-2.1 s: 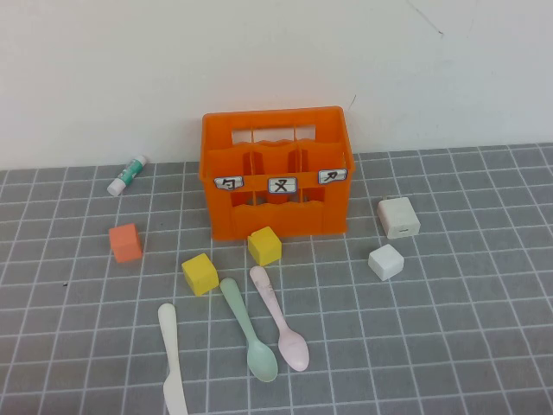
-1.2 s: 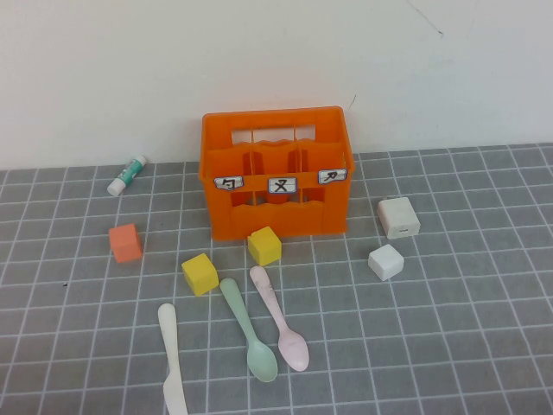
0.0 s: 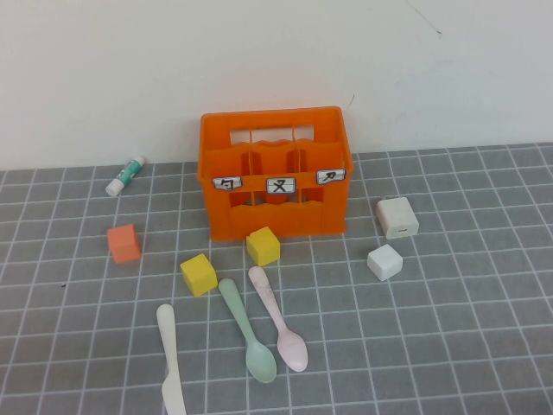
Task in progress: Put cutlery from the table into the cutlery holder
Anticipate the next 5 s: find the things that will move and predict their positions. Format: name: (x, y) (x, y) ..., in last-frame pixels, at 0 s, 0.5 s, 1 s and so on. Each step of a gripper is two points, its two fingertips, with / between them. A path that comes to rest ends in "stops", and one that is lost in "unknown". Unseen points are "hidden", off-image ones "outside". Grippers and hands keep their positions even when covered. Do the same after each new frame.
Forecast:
white plastic knife: (172, 362) (172, 362) (172, 362) (172, 362) (172, 362) (172, 362) (168, 363) (164, 364) stops
robot's left gripper: outside (7, 349)/(7, 349) (59, 348)/(59, 348) (143, 354)/(145, 355) (161, 341)/(199, 339) (155, 335)/(185, 327) (164, 347)/(193, 340) (176, 348)/(185, 346) (175, 313)/(175, 313) (156, 341)/(195, 342) (172, 381)/(201, 382)

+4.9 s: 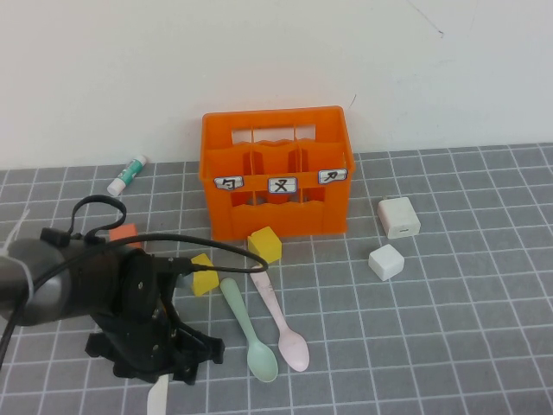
white plastic knife: (162, 365) (168, 363) (177, 359) (174, 352) (225, 273) (254, 130) (274, 62) (308, 79) (317, 106) (329, 155) (312, 162)
robot's left gripper: (171, 380)/(203, 381) (176, 372)/(200, 374) (191, 361)/(197, 361) (188, 347)/(194, 348) (235, 272)/(241, 273) (265, 136)/(272, 136) (286, 83)/(292, 84) (327, 83)/(332, 85) (332, 112)/(337, 113) (332, 117)/(339, 119) (295, 95)/(315, 99)

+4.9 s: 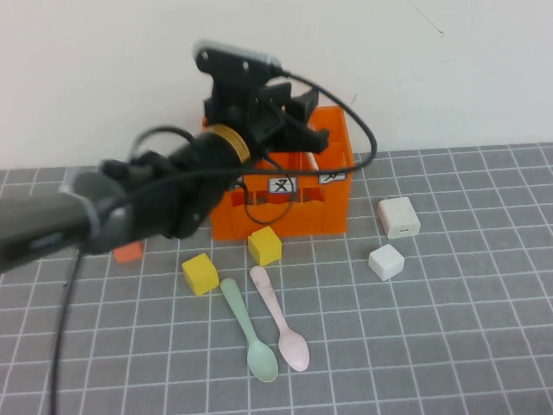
green plastic spoon: (251, 335) (251, 335) (251, 335) (251, 335) (251, 335) (251, 335) (251, 335) (237, 339) (220, 309) (228, 266) (194, 148)
robot's left gripper: (308, 100)/(331, 105) (230, 135)/(231, 135) (133, 248)/(133, 248) (103, 341)/(103, 341) (166, 316)/(166, 316) (213, 340)/(248, 333) (229, 325)/(260, 315) (241, 331)/(260, 325) (229, 297)/(239, 296) (262, 267)/(272, 271) (175, 138)/(186, 140)

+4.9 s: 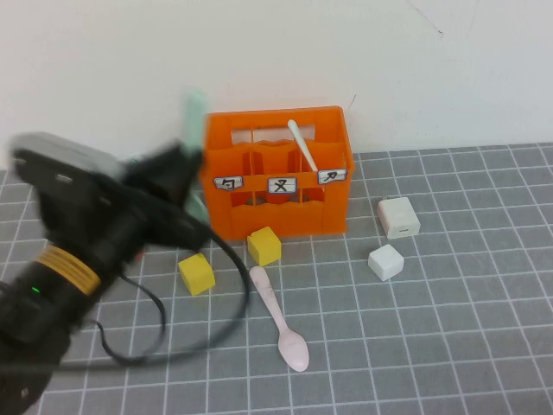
green plastic spoon: (195, 160) (188, 99) (210, 104) (219, 154) (224, 184) stops
robot's left gripper: (196, 155)/(207, 158) (200, 100)/(210, 101) (223, 102)/(231, 101) (214, 114)/(240, 111) (188, 115)/(190, 116) (111, 226)/(111, 226) (8, 337)/(8, 337) outside outside outside outside

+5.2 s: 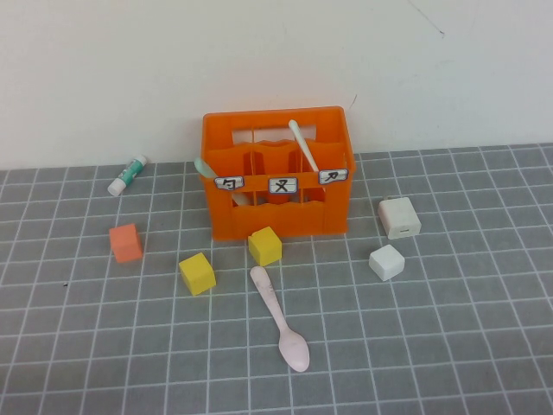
pink plastic spoon: (282, 323) (282, 323) (282, 323) (282, 323) (282, 323) (282, 323) (282, 323) (278, 322) (262, 317) (247, 247) (226, 164)
robot's right gripper: outside outside (512, 336)/(512, 336) (377, 326)/(386, 316) (300, 303)/(320, 283) (271, 314)/(292, 298) (260, 322)/(282, 306) (266, 311)/(275, 305) (241, 317)/(250, 310) (225, 243)/(235, 235) (202, 149)/(213, 141)

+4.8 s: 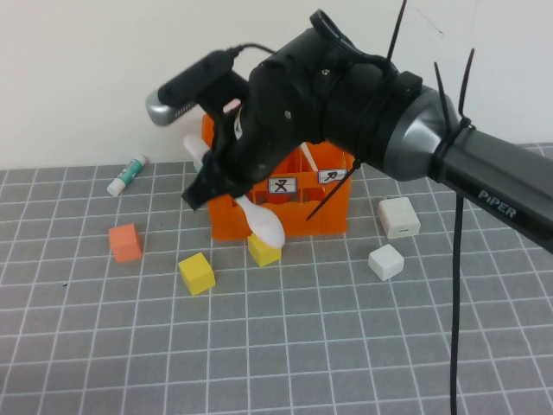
pink plastic spoon: (238, 196) (210, 116) (200, 92) (210, 120) (221, 147) (231, 172) stops
robot's right gripper: (217, 182)/(227, 174) (194, 99)/(205, 93) (188, 74)/(199, 68) (201, 105)/(211, 99) (200, 132)/(220, 121) (242, 64)/(257, 54) (376, 140)/(376, 140) outside outside outside outside

